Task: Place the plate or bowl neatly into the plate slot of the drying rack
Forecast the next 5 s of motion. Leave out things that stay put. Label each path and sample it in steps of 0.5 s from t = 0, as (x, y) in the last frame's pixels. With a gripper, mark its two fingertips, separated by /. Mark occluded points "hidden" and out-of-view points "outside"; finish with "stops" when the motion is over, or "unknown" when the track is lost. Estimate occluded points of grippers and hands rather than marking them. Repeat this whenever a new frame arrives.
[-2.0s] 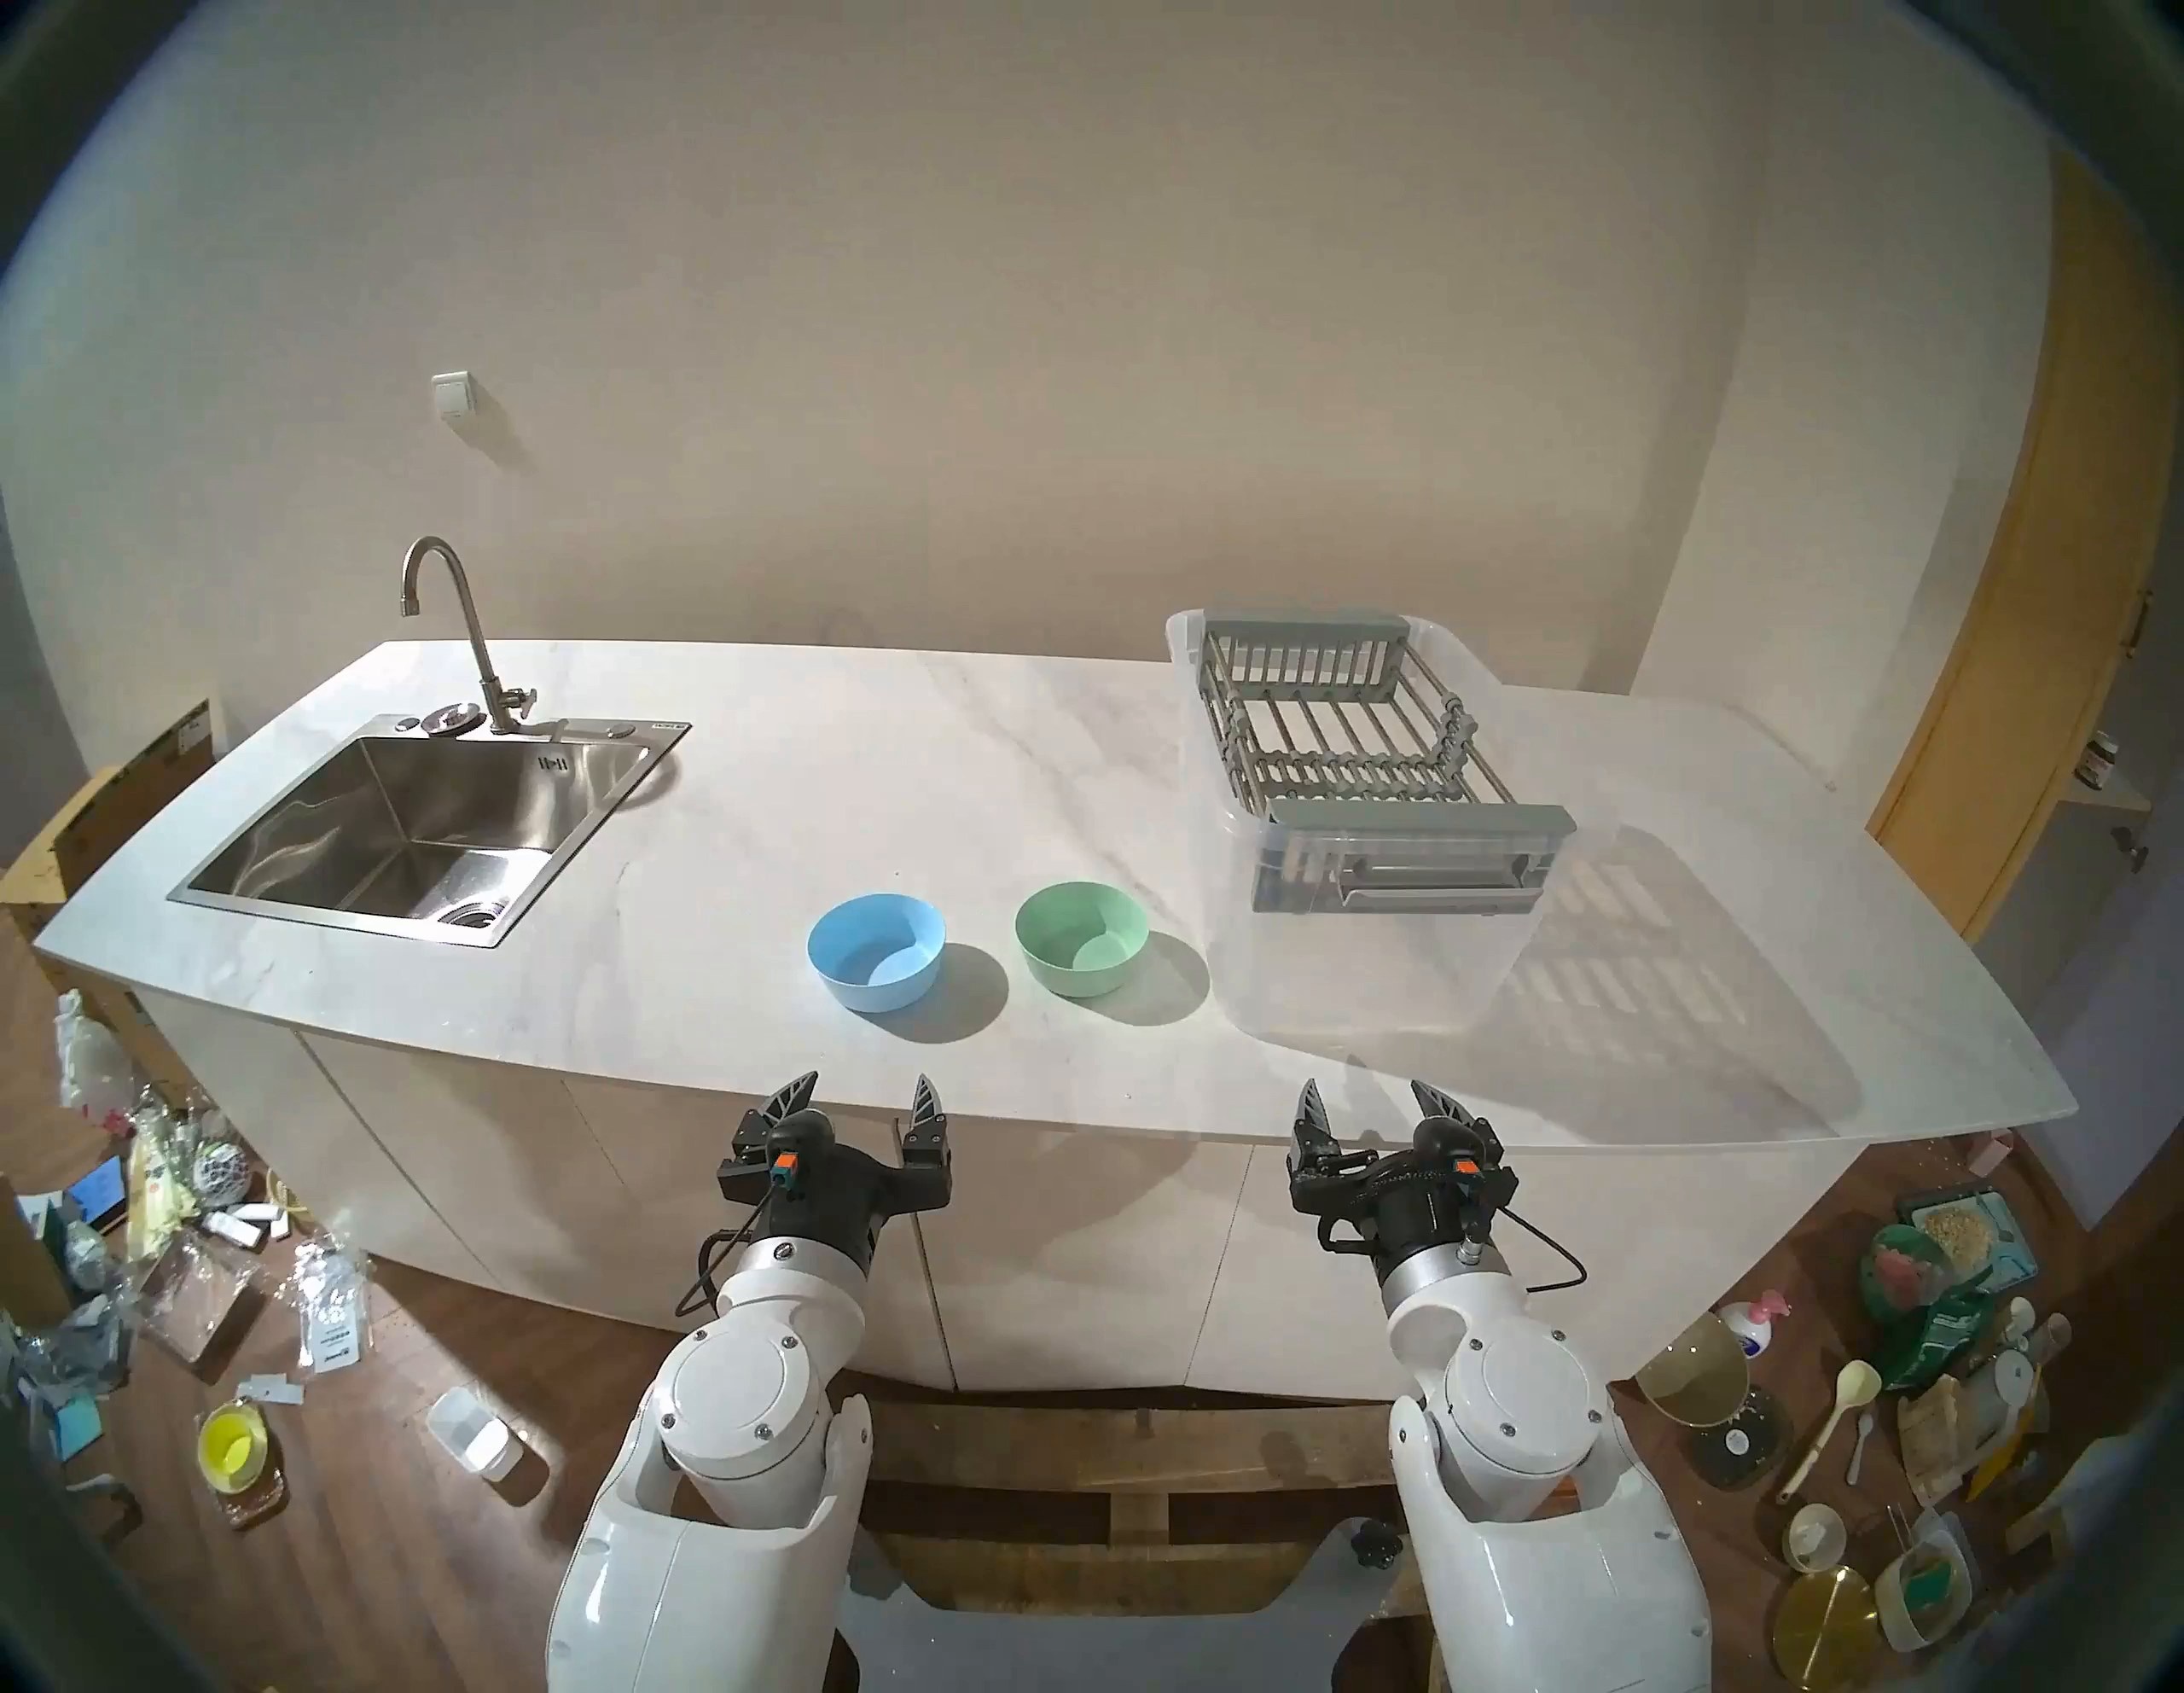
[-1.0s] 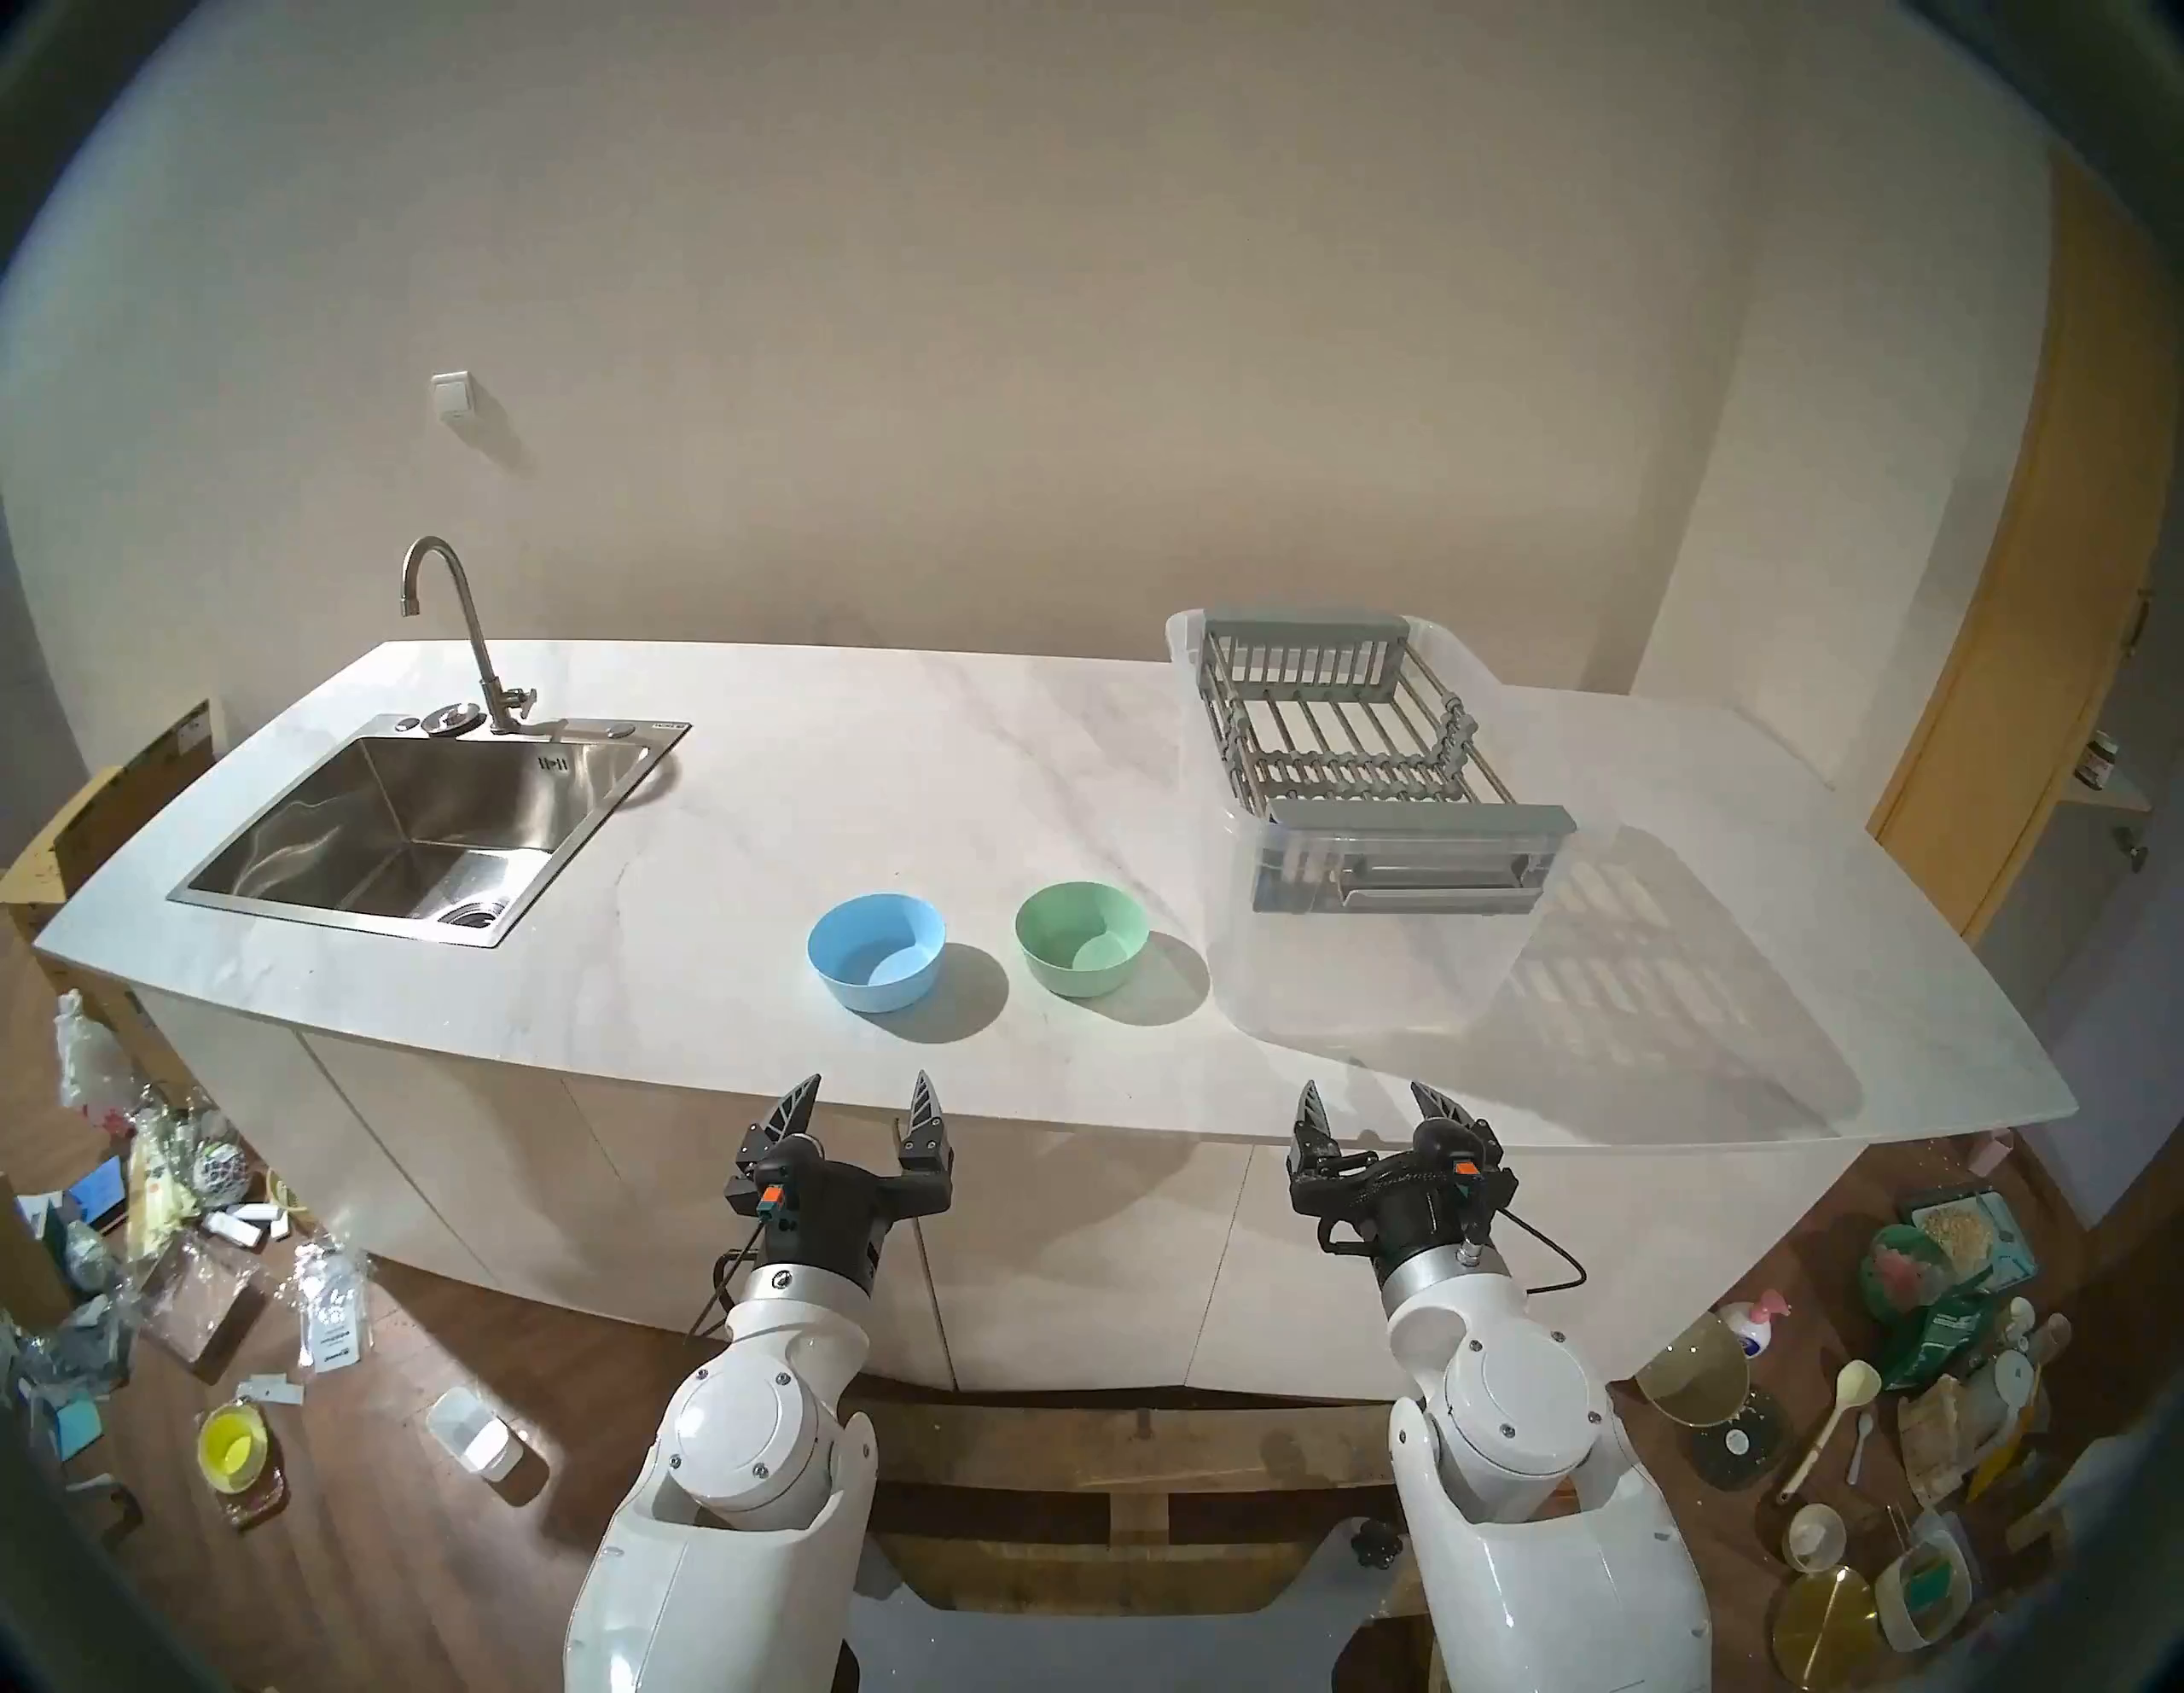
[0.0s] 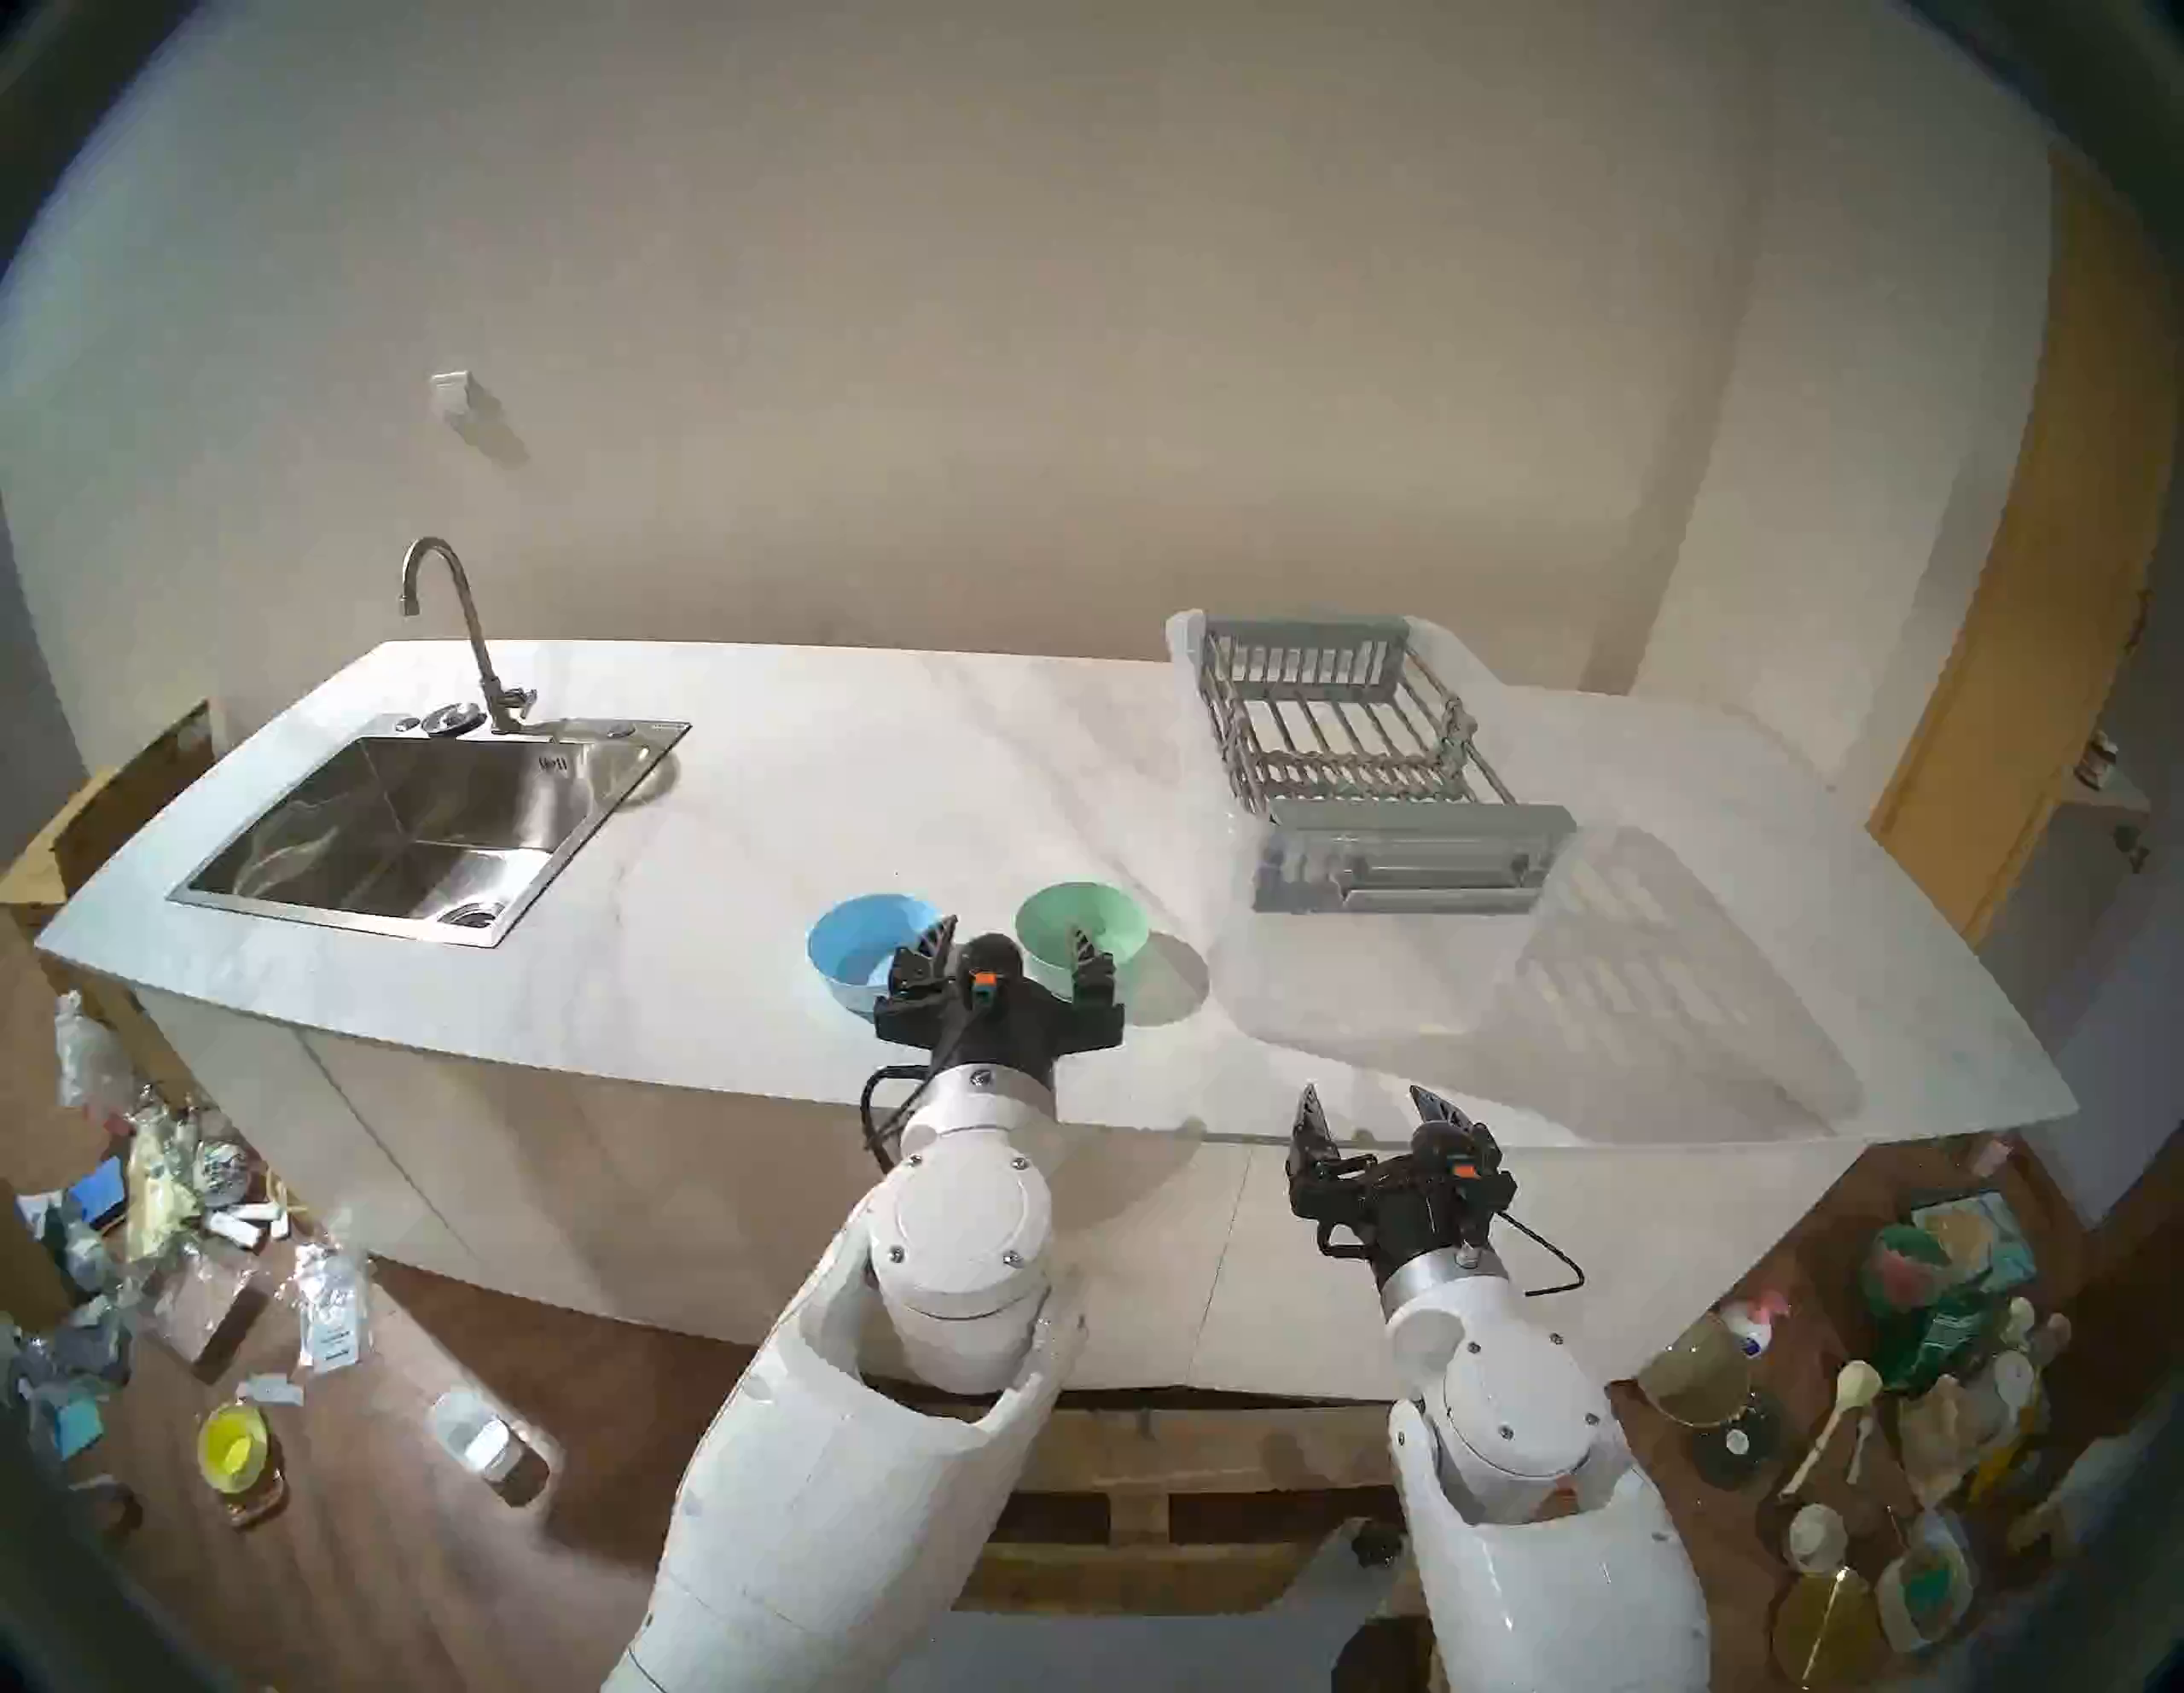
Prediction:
blue bowl: (877, 952) (877, 952) (877, 952) (877, 952) (877, 952) (877, 952) (877, 952) (877, 952) (877, 952) (881, 949) (900, 905)
robot's left gripper: (957, 918)/(1068, 921) (935, 899)/(1049, 901) (876, 871)/(992, 863) (845, 893)/(950, 857) (808, 917)/(907, 866) (802, 966)/(887, 902) (810, 985)/(882, 916) (816, 1008)/(875, 935) (832, 1002)/(886, 929) (836, 1022)/(887, 946) (860, 1002)/(862, 999)

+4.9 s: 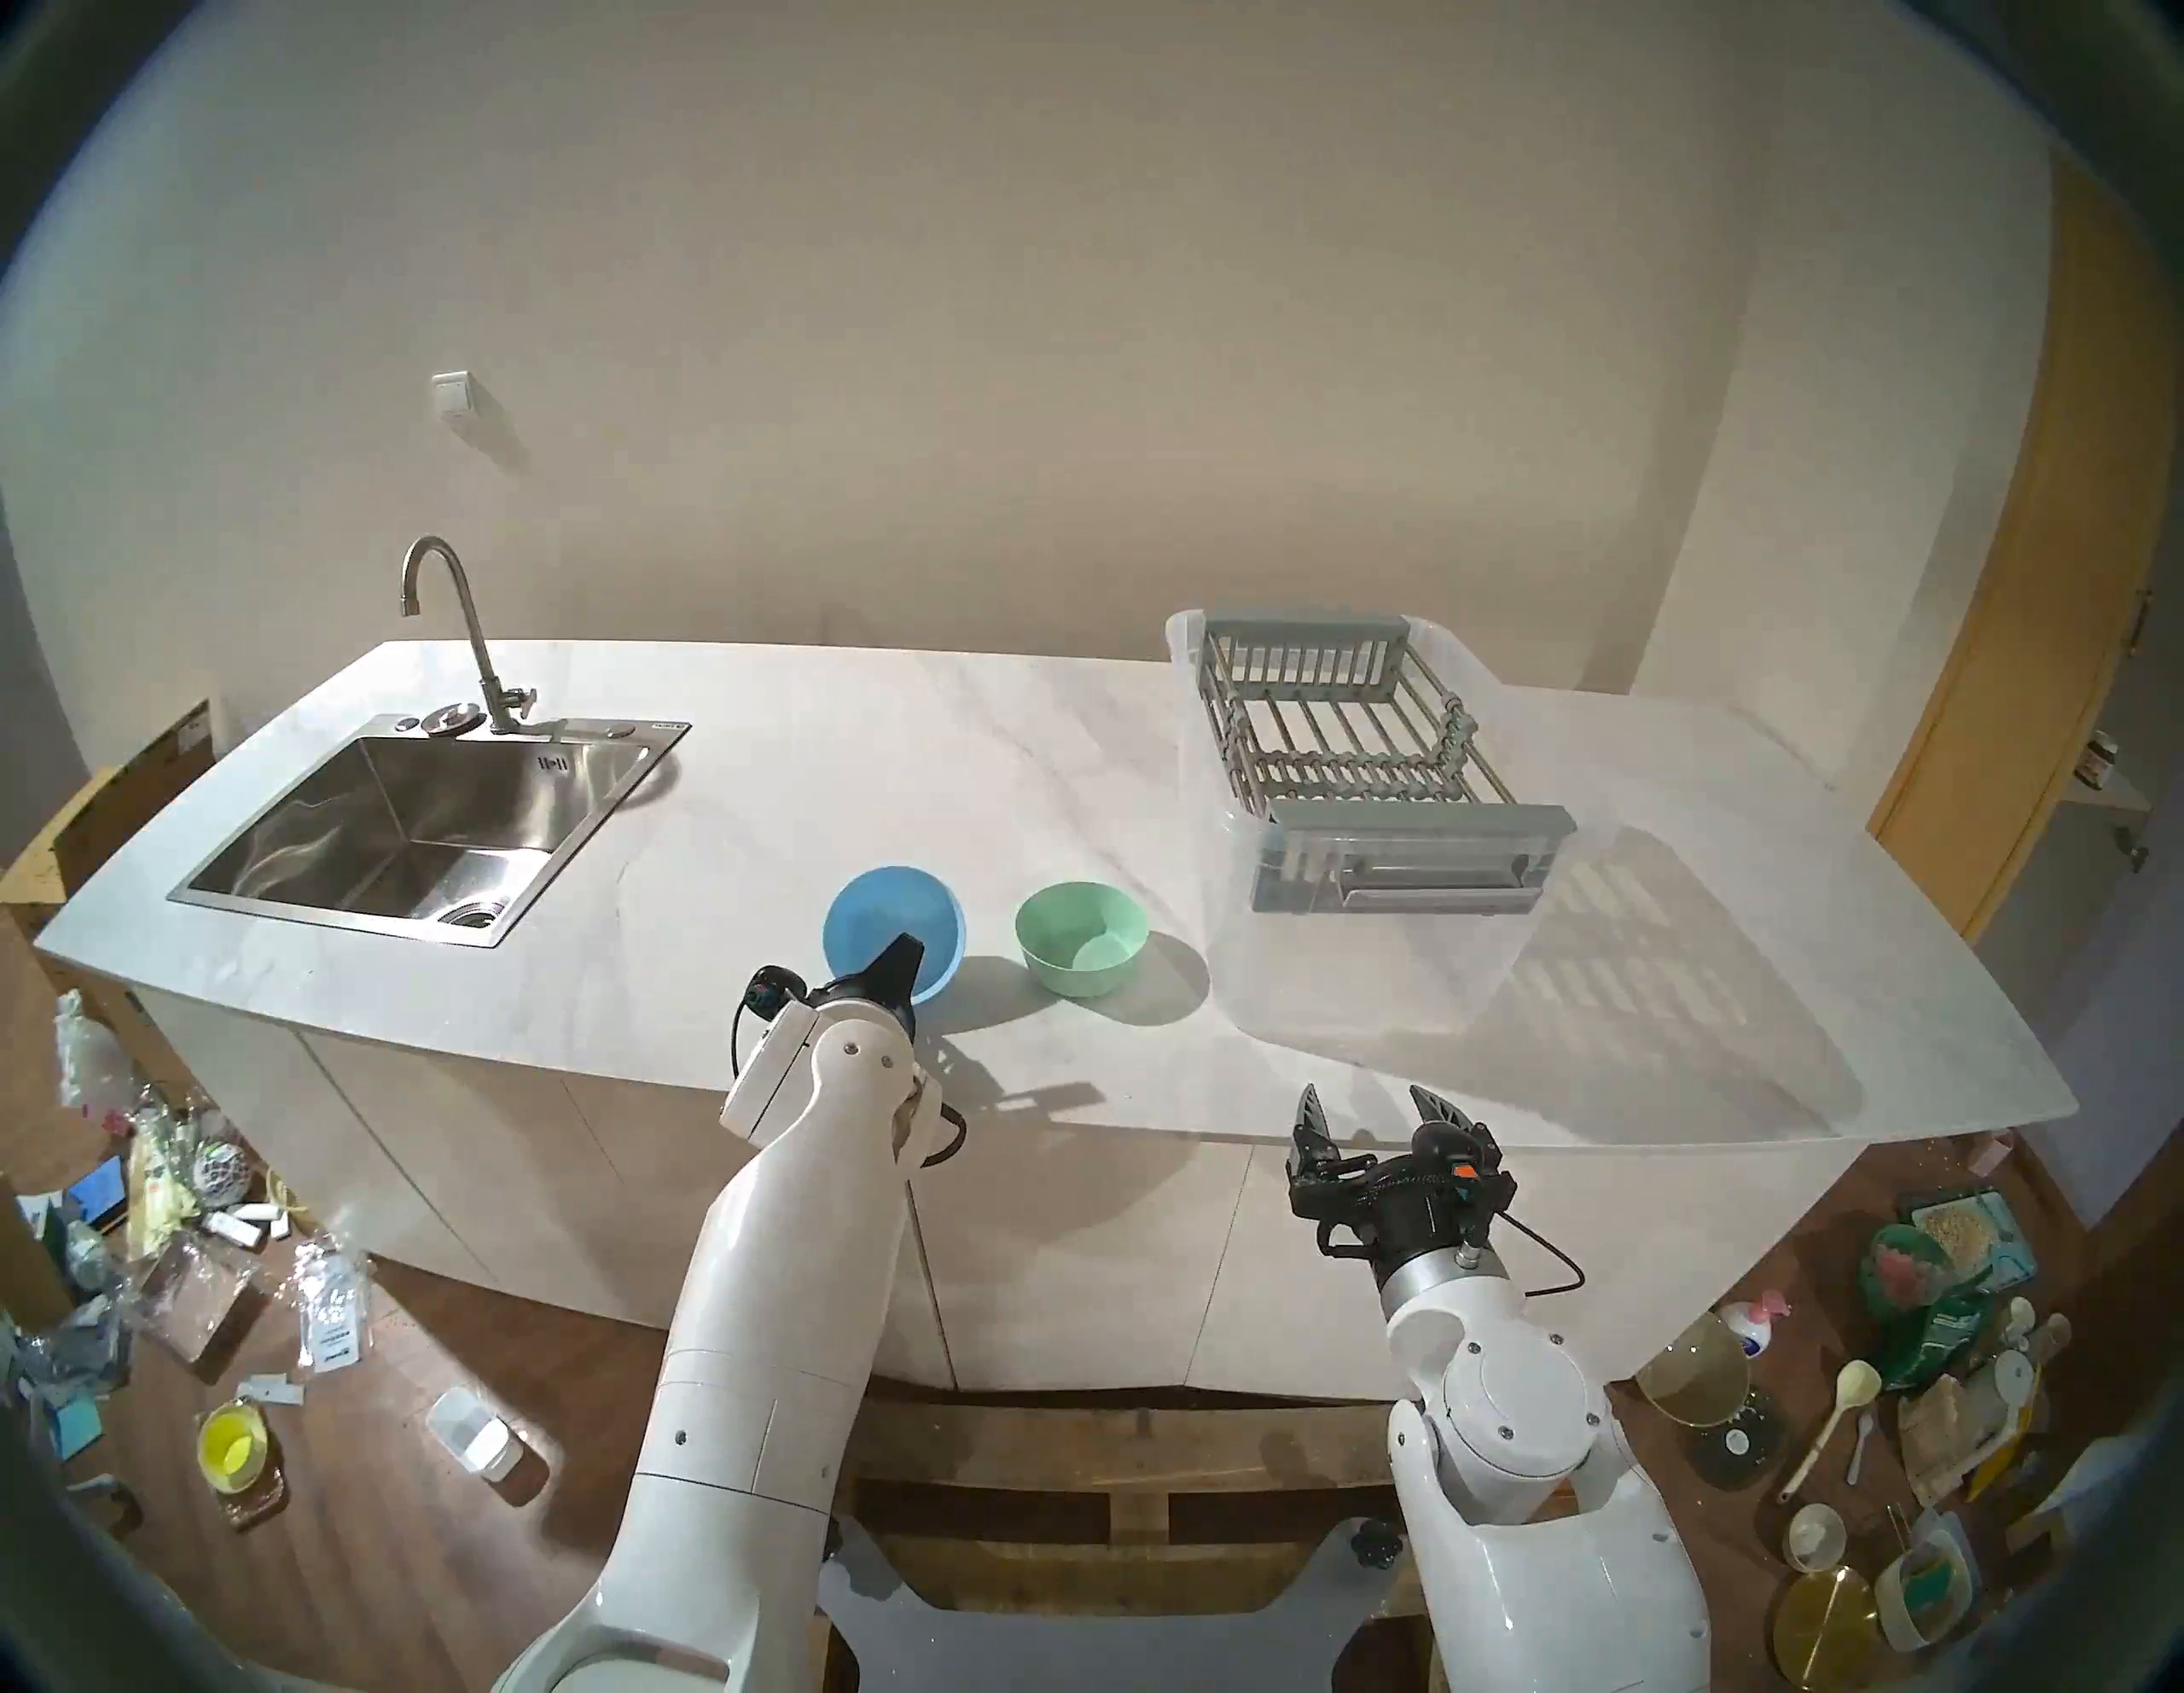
blue bowl: (894, 935) (921, 786) (1019, 691) (1203, 666) (1335, 714) (1376, 690) (1394, 668) (1406, 684) (1414, 701) (1404, 727) (1394, 753)
robot's left gripper: (862, 1004)/(864, 1001) (861, 887)/(863, 884) (952, 752)/(954, 749) (1121, 689)/(1124, 686) (1273, 733)/(1277, 732) (1303, 660)/(1307, 659) (1318, 681)/(1322, 680) (1338, 698)/(1342, 697) (1291, 716)/(1388, 684) (1297, 678)/(1400, 660) (1146, 531)/(1258, 530)

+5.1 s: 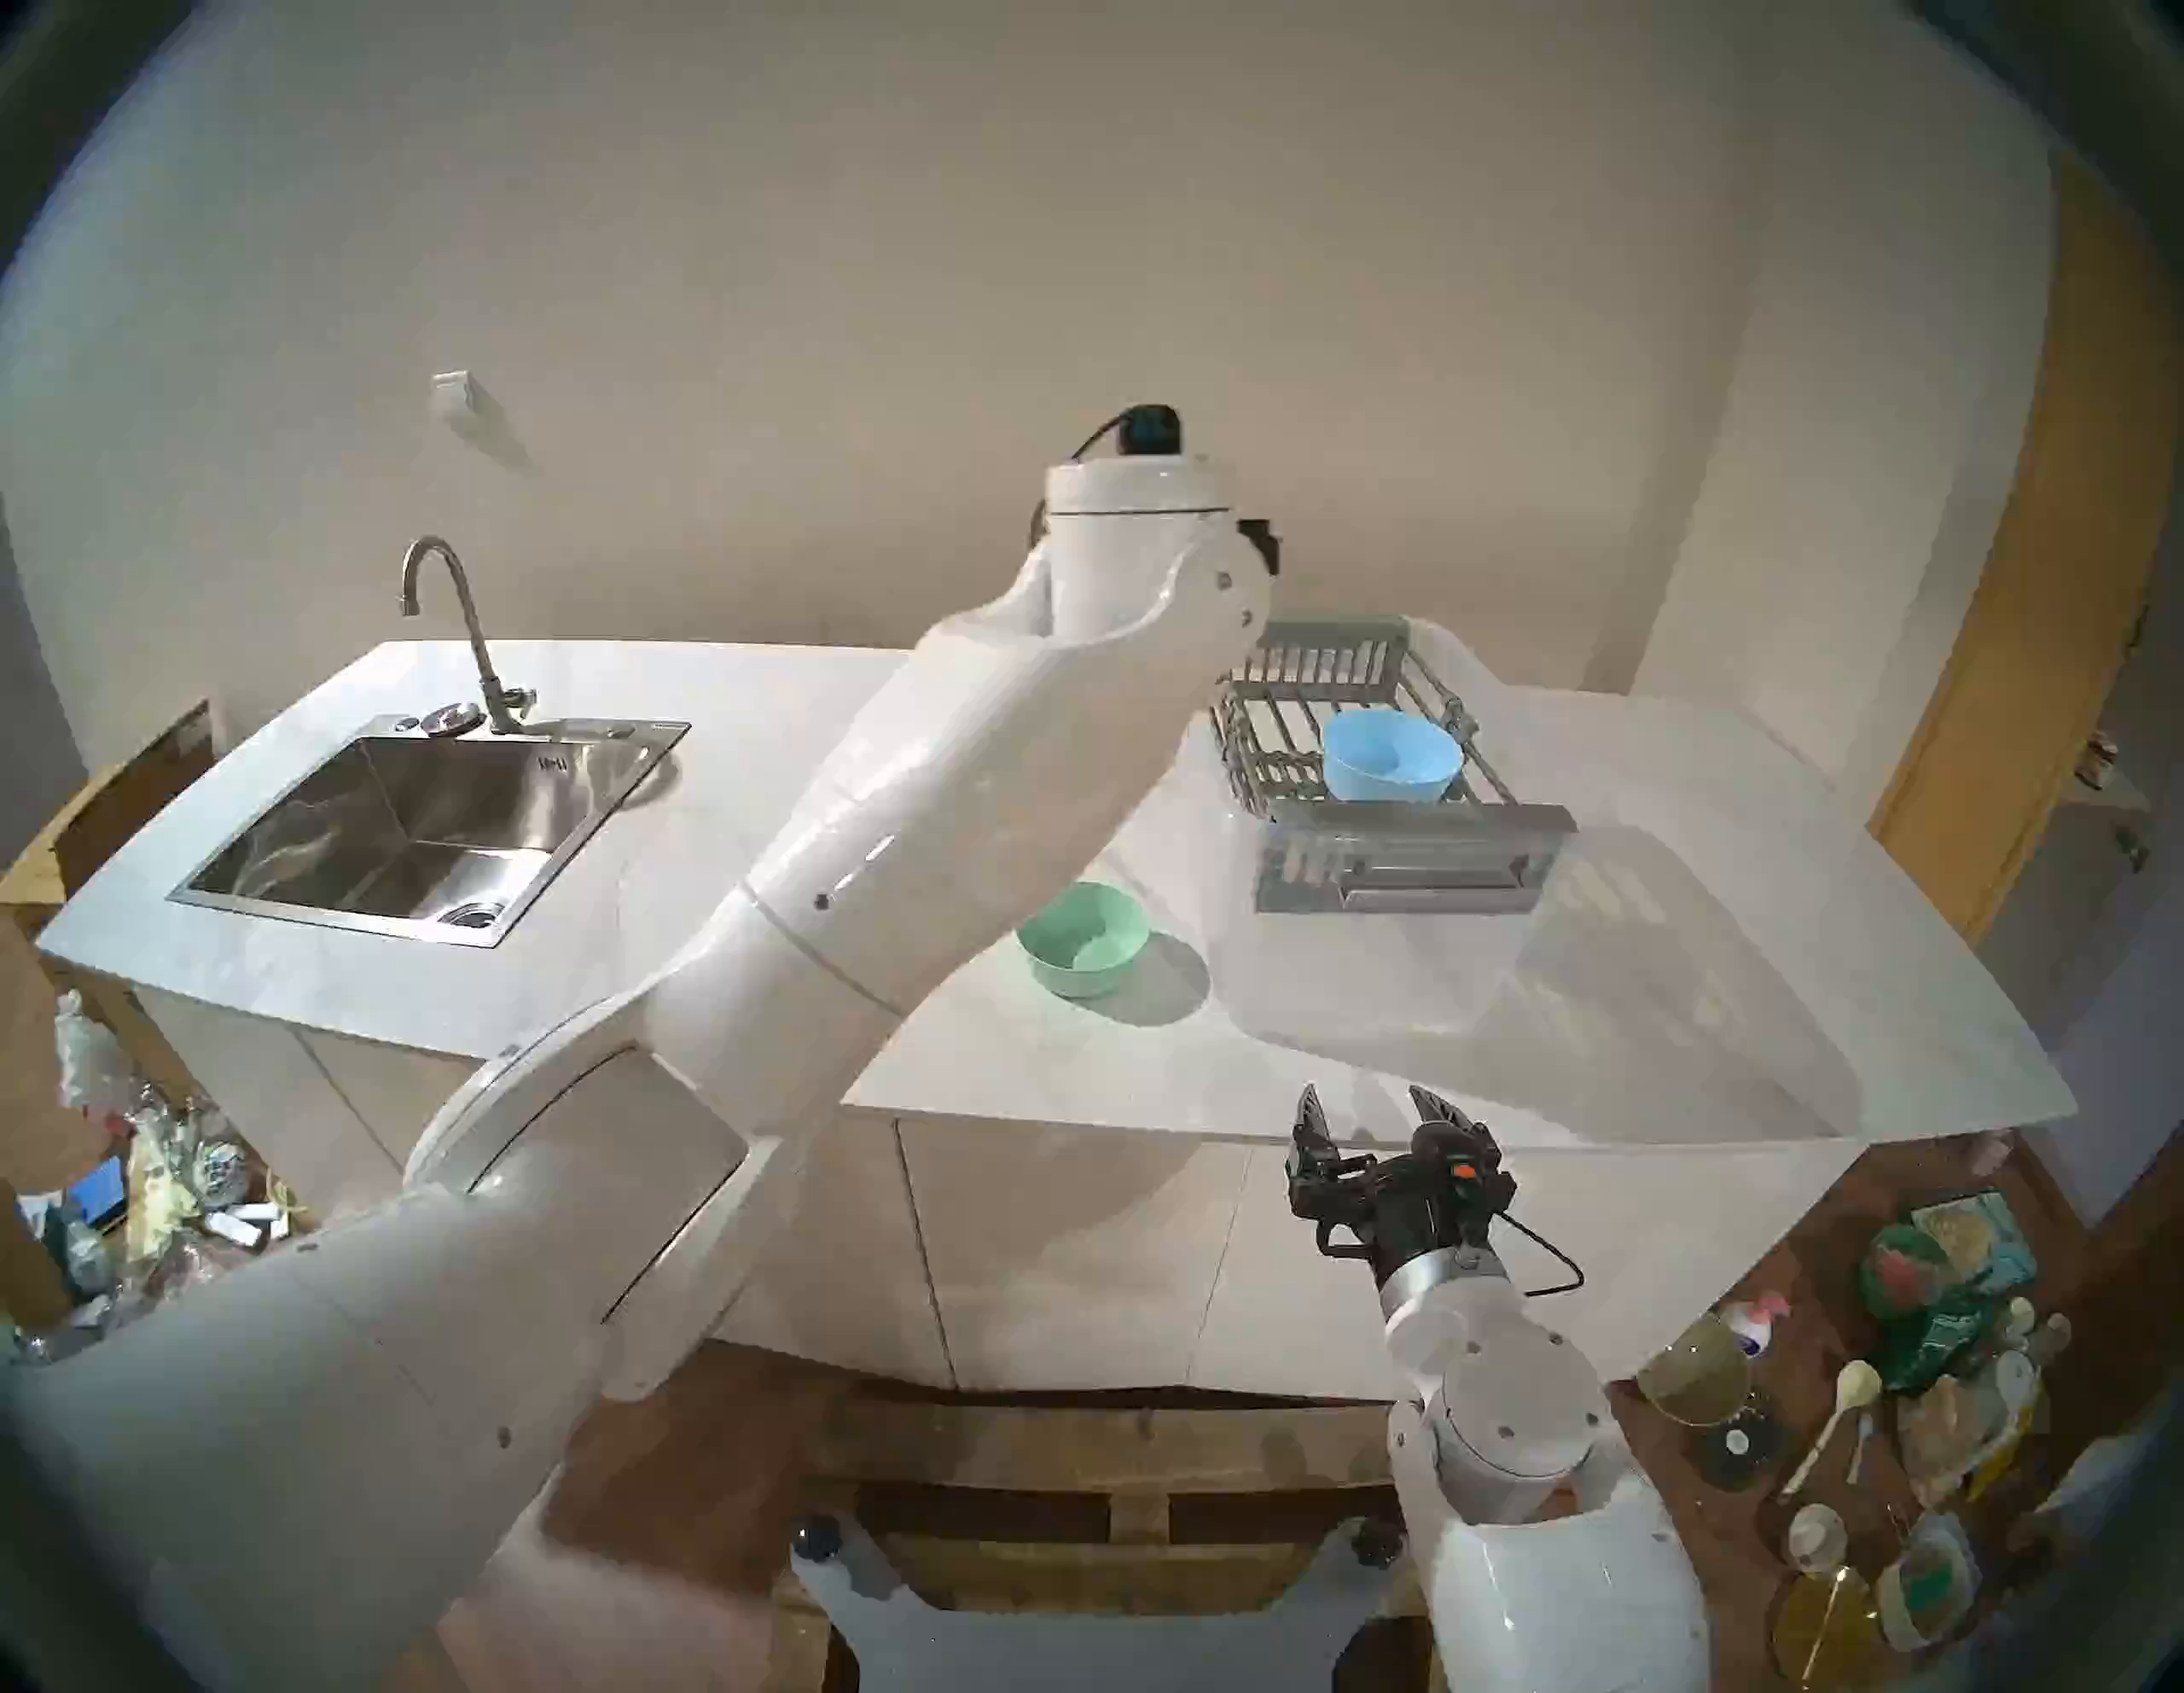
robot's left gripper: (1088, 536)/(1200, 531) (743, 504)/(869, 483) (575, 653)/(703, 651) (392, 712)/(528, 692) (448, 765)/(576, 754) (373, 763)/(504, 763) (375, 822)/(502, 833) (399, 842)/(525, 861) stops
robot's right gripper: (1404, 1100)/(1307, 1100) (1404, 1100)/(1307, 1101) (1404, 1100)/(1307, 1101) (1404, 1100)/(1307, 1100) (1404, 1100)/(1307, 1100) (1404, 1100)/(1307, 1100) (1404, 1100)/(1307, 1100) (1404, 1100)/(1307, 1100) (1435, 971)/(1331, 972) (1436, 987)/(1334, 987) (1378, 971)/(1274, 977)

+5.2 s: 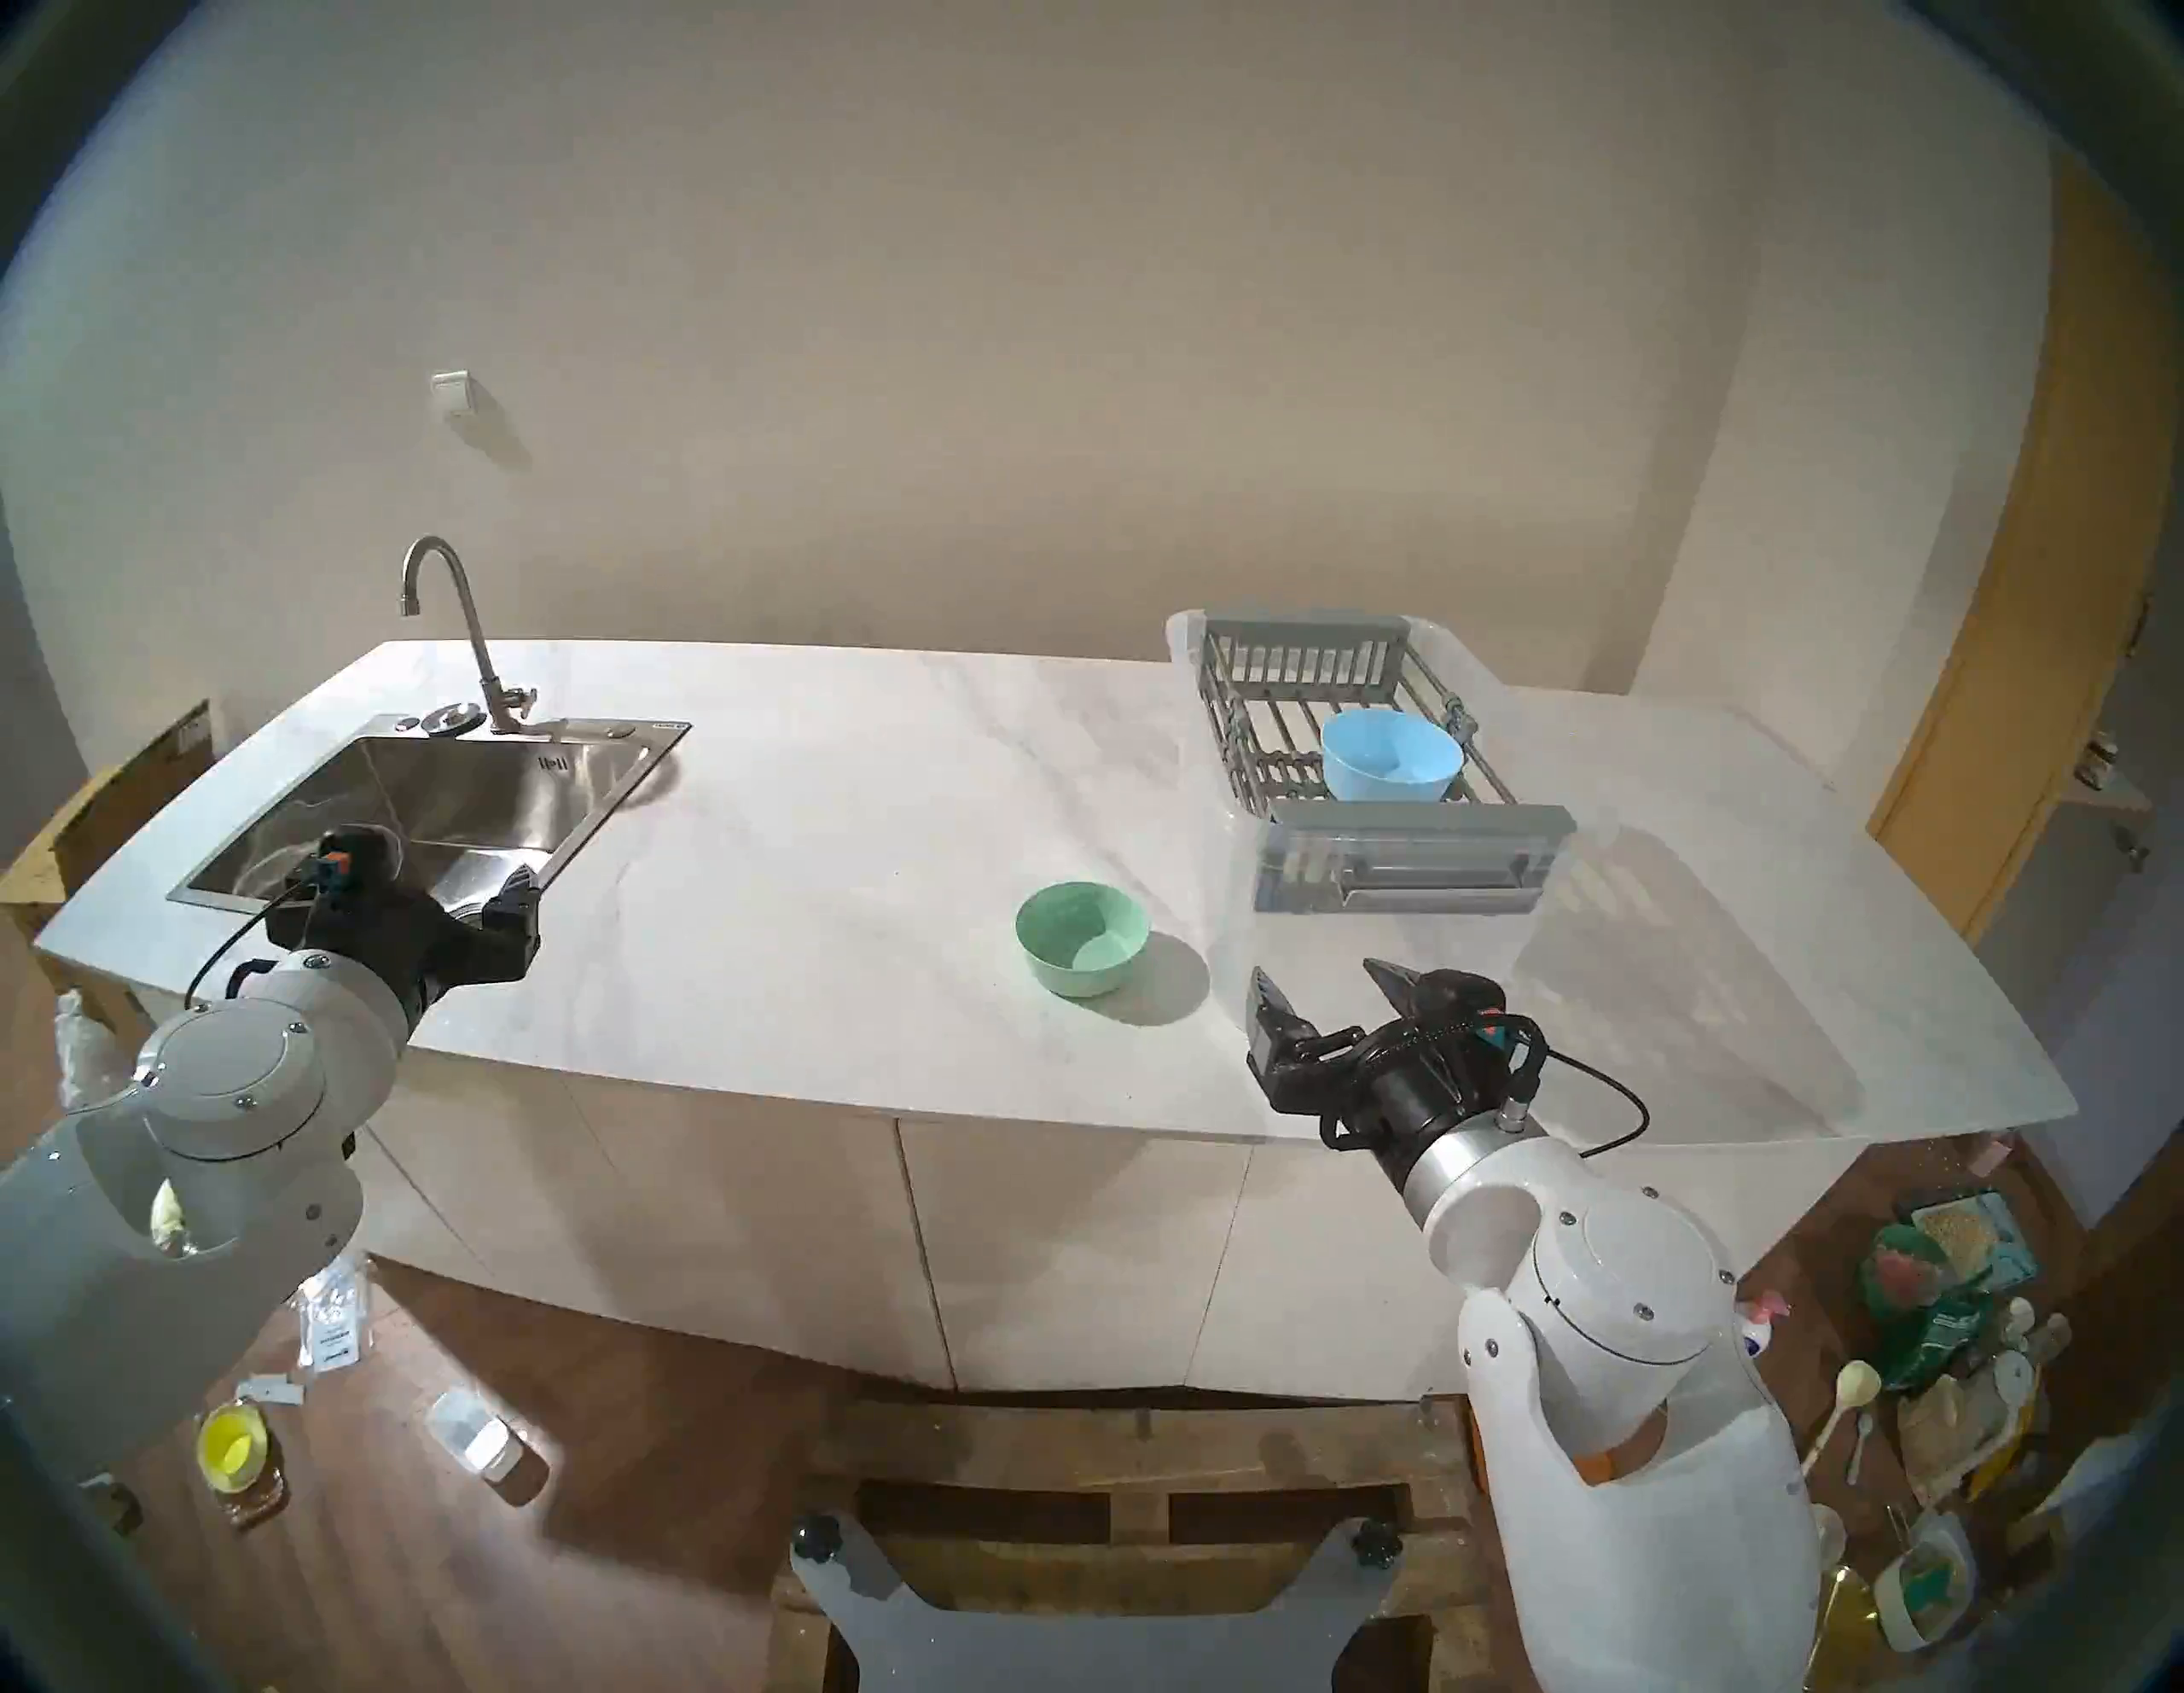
robot's right gripper: (1357, 976)/(1253, 985) (1277, 989)/(1169, 1007) (1161, 932)/(1045, 966) (1034, 846)/(910, 907) (957, 714)/(835, 800) (910, 641)/(816, 752) (874, 636)/(819, 768) (802, 688)/(777, 828) (817, 737)/(814, 867) (867, 765)/(864, 884) (909, 804)/(914, 918)

